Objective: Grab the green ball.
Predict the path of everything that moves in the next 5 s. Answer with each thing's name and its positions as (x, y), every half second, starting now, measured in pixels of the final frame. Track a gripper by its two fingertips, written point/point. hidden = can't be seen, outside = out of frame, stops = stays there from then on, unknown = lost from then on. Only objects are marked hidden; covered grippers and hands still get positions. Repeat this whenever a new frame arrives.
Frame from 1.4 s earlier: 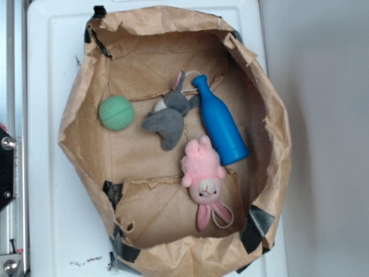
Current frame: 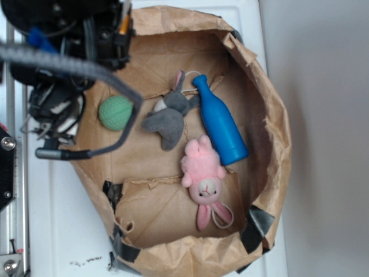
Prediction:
green ball: (116, 113) (116, 113) (116, 113) (116, 113) hidden (118, 118) (119, 122) (117, 123) (119, 124) (121, 122) (126, 99)
gray plush rabbit: (170, 115) (170, 115) (170, 115) (170, 115) (170, 115) (170, 115) (170, 115) (170, 115) (170, 115) (169, 115) (166, 109)
black robot gripper: (68, 125)/(81, 72) (80, 125)/(90, 74) (91, 125)/(99, 75) (109, 127)/(114, 81) (119, 123)/(124, 82) (124, 133)/(132, 92) (126, 142)/(136, 102) (124, 142)/(133, 105) (126, 143)/(136, 111) (131, 142)/(140, 111) (137, 119)/(144, 88)

